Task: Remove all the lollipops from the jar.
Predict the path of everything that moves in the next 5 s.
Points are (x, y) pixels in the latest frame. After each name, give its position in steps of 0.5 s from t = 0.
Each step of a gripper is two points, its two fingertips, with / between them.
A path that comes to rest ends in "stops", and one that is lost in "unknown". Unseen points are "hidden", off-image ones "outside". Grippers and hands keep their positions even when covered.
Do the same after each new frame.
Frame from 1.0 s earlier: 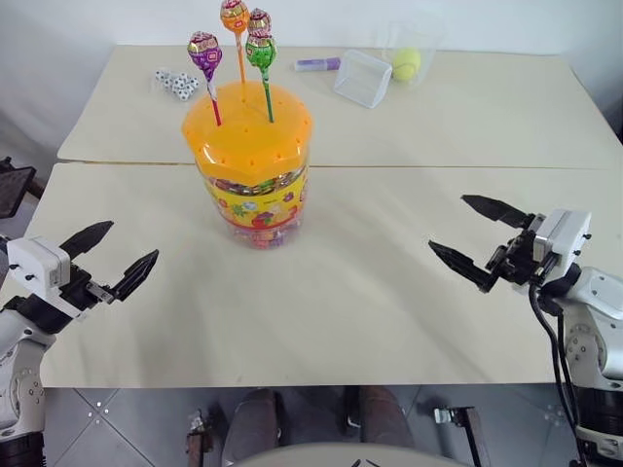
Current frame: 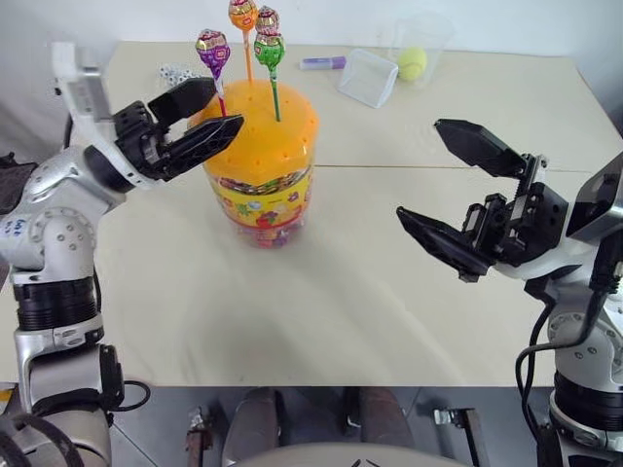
purple lollipop: (215, 69) (182, 143) (144, 235) (128, 282) hidden (117, 290) (123, 287) hidden (113, 294) (114, 289) (104, 284)
orange lollipop: (245, 36) (245, 34) (246, 34) (250, 33) (237, 37) (237, 36) (242, 28) (201, 46) (109, 235) (139, 244) (157, 233)
green lollipop: (273, 71) (273, 71) (275, 70) (278, 70) (263, 71) (261, 71) (274, 70) (268, 69) (263, 69) (262, 69) (247, 70)
pink lollipop with white stick: (270, 41) (270, 40) (271, 39) (274, 39) (262, 39) (261, 39) (273, 39) (262, 37) (258, 37) (257, 37) (241, 37)
left gripper: (215, 81)/(243, 118) (185, 152)/(205, 173) (143, 242)/(158, 252) (95, 253)/(127, 266) (181, 102)/(217, 126) (235, 29)/(253, 63) (237, 31)/(253, 48) (203, 45)/(209, 49) (116, 247)/(120, 250) (120, 276)/(137, 285) (67, 179)/(85, 197)
right gripper: (434, 123)/(396, 209) (410, 152)/(385, 230) (378, 189)/(369, 260) (389, 167)/(380, 243) (447, 116)/(419, 180) (479, 84)/(440, 143) (464, 85)/(428, 149) (434, 117)/(409, 185) (344, 240)/(356, 309) (347, 231)/(352, 294) (301, 106)/(279, 164)

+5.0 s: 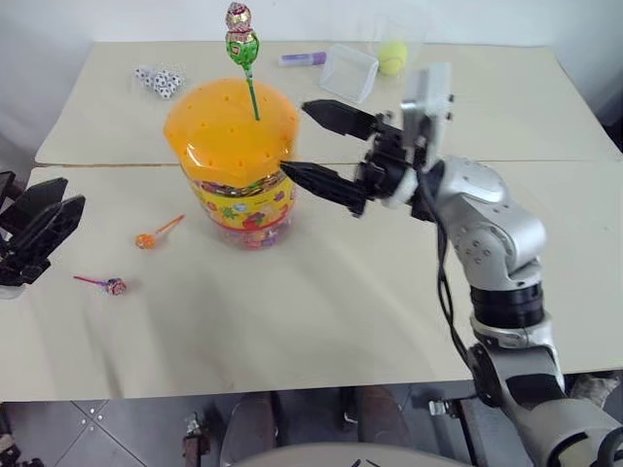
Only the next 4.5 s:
purple lollipop: (104, 284) (97, 289) (101, 285) hidden (97, 290) (94, 293) (84, 302) (84, 303) hidden hidden
orange lollipop: (157, 233) (150, 236) (155, 234) (150, 239) (150, 238) (146, 240) (135, 245) (134, 245) (142, 243) (149, 240)
green lollipop: (247, 70) (237, 71) (381, 18) (479, 253) (477, 251) hidden hidden hidden hidden (486, 264)
pink lollipop with white stick: (241, 37) (231, 38) (239, 37) (224, 41) (228, 40) (224, 38) (208, 32) (211, 12) (382, 156) (481, 250)
left gripper: (67, 179)/(85, 197) (82, 182)/(95, 204) (107, 184)/(124, 217) (175, 233)/(186, 279) (98, 189)/(120, 215) (92, 182)/(112, 204) (94, 178)/(112, 200) (90, 172)/(107, 195) (143, 211)/(156, 244) (175, 234)/(187, 275)
right gripper: (301, 106)/(279, 164) (227, 84)/(209, 113) (372, 24)/(364, 31) (479, 253)/(475, 260) (404, 119)/(393, 158) (248, 54)/(225, 77) (220, 32)/(199, 45) (203, 0)/(198, 1) (377, 150)/(372, 154) (482, 241)/(477, 250)

